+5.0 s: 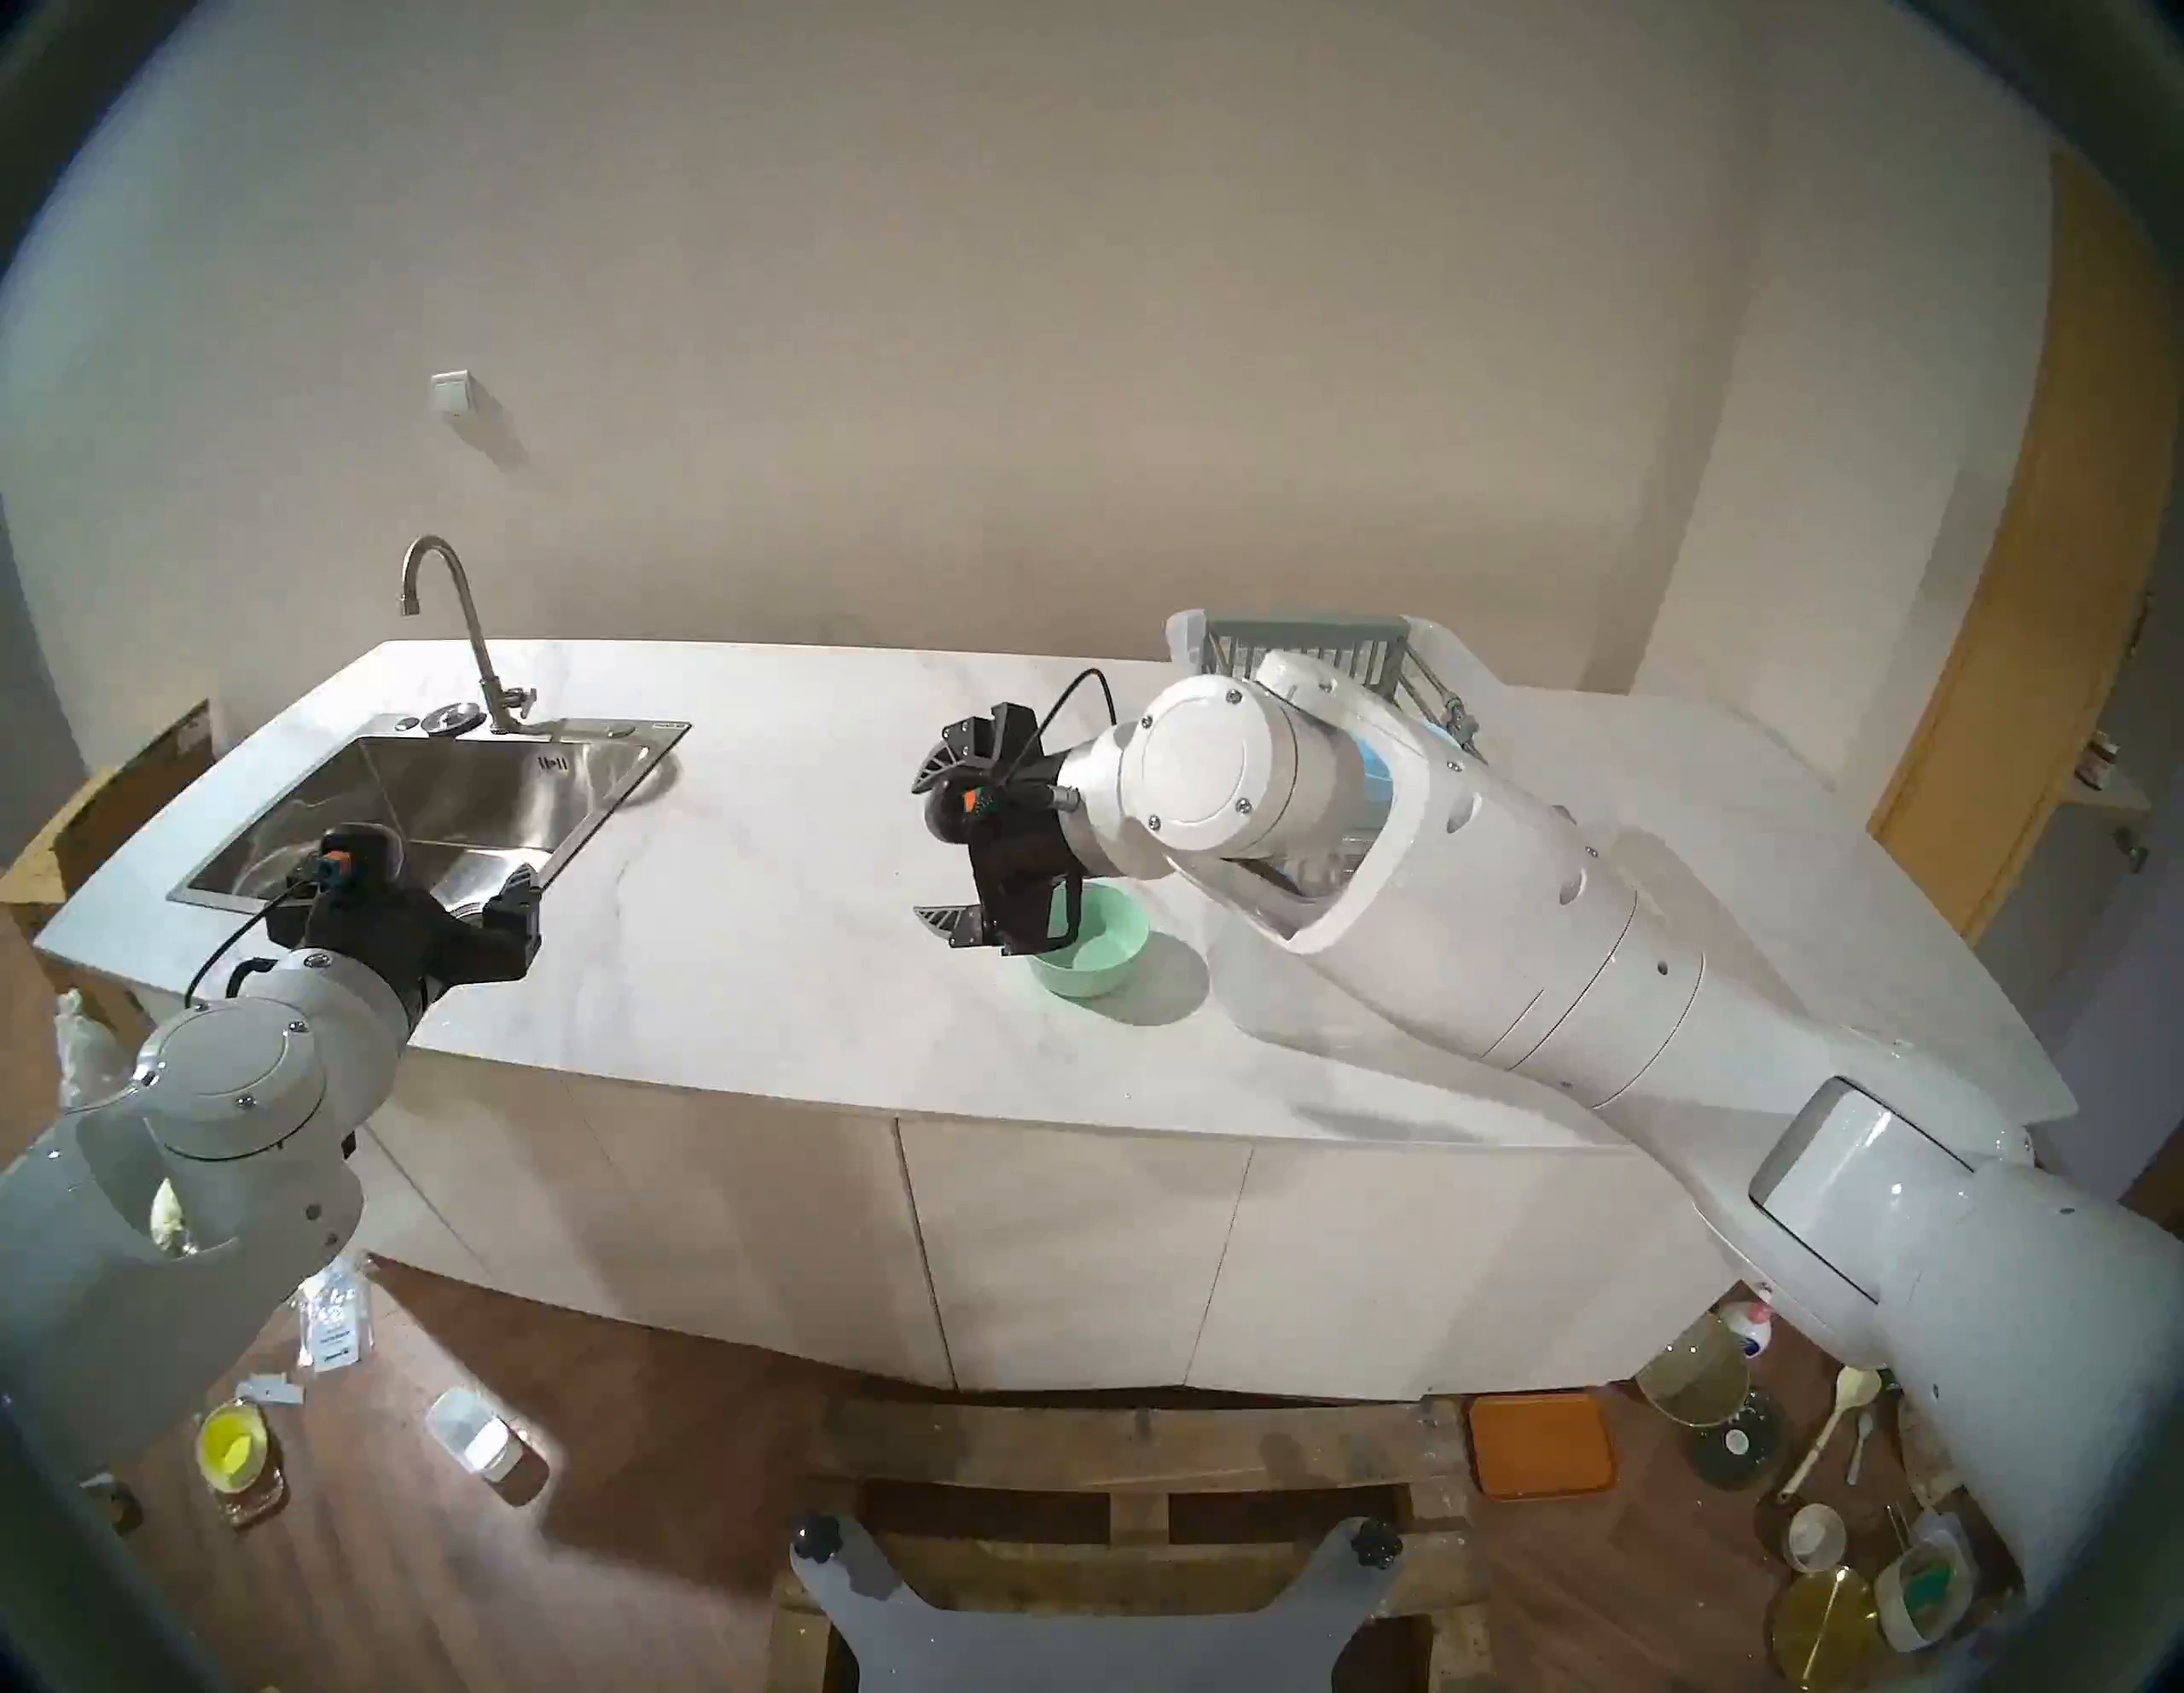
green bowl: (1082, 939) (1082, 939) (1082, 939) (1082, 939) (1082, 939) (1082, 939) (1082, 939) (1061, 922) (1078, 828) (1095, 734) (1131, 638)
robot's right gripper: (909, 804)/(914, 918) (907, 853)/(923, 966) (938, 874)/(955, 980) (967, 881)/(984, 981) (993, 891)/(1009, 989) (1022, 913)/(1036, 1006) (1035, 920)/(1048, 1010) (1051, 956)/(1051, 959) (1017, 879)/(1018, 883) (974, 798)/(974, 802) (1101, 632)/(1101, 636)

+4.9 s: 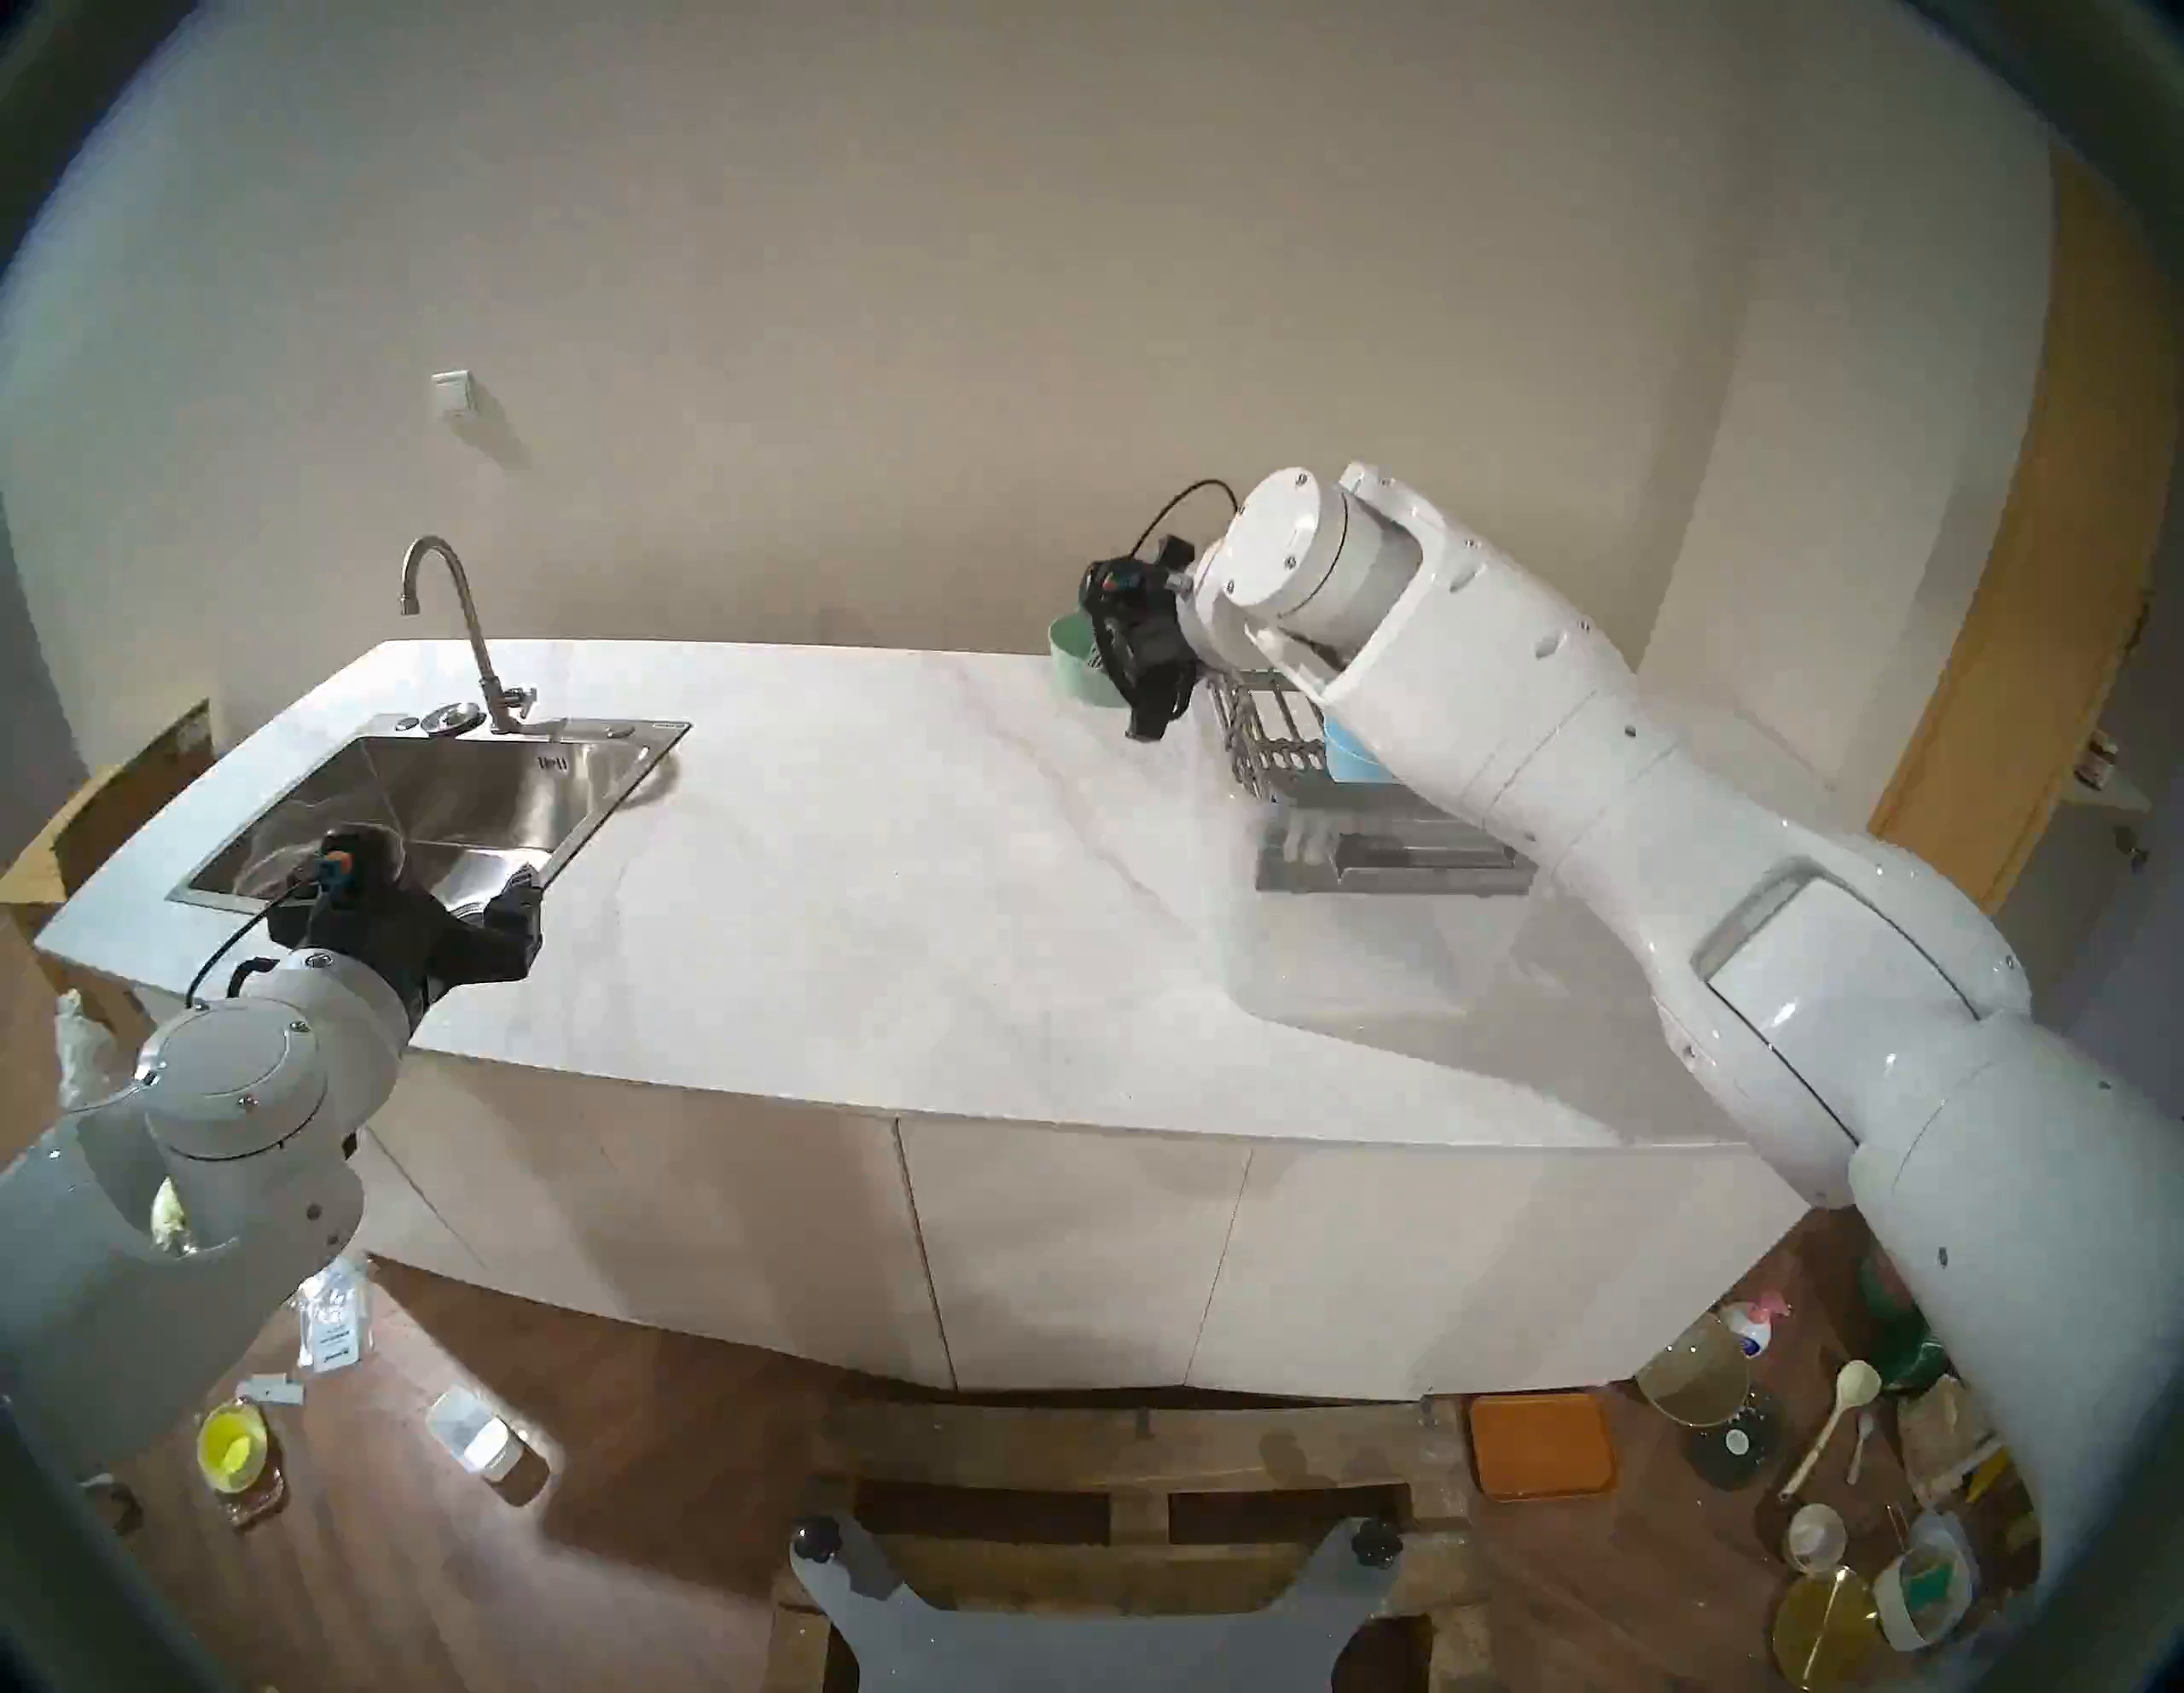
green bowl: (1109, 659) (1195, 604) (1236, 639) (1276, 669) stops
robot's right gripper: (1080, 673)/(1080, 677) (1179, 595)/(1178, 598) (1221, 565)/(1220, 569) (1260, 550)/(1259, 554) (1262, 514)/(1246, 542) (1315, 523)/(1267, 603) (1312, 544)/(1255, 609) (1321, 570)/(1262, 613) (1316, 588)/(1259, 627) (1301, 623)/(1252, 654) (1299, 649)/(1254, 676)

